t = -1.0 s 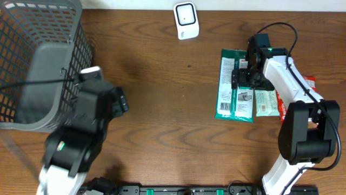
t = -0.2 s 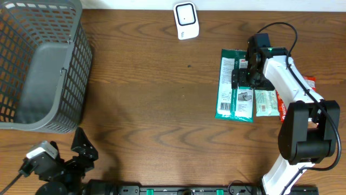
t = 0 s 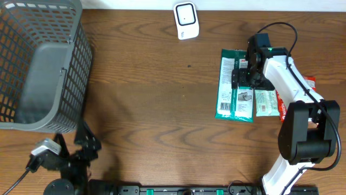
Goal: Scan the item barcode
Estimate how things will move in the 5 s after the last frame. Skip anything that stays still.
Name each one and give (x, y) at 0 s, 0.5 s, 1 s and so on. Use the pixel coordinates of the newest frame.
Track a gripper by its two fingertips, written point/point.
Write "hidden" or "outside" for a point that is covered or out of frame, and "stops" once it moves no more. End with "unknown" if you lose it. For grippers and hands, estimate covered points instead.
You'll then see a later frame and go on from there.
robot's left gripper: (61, 132)/(83, 120) (76, 104)/(96, 100) (95, 113)/(114, 107) (96, 112)/(118, 109) stops
robot's right gripper: (235, 86)/(260, 88) (235, 86)/(260, 87) (235, 85)/(260, 87) (235, 86)/(260, 87) (235, 86)/(260, 87) (235, 86)/(260, 88) (219, 85)/(245, 83) (223, 69)/(255, 65) (277, 85)/(319, 86) (293, 118)/(329, 127) (284, 104)/(319, 106)

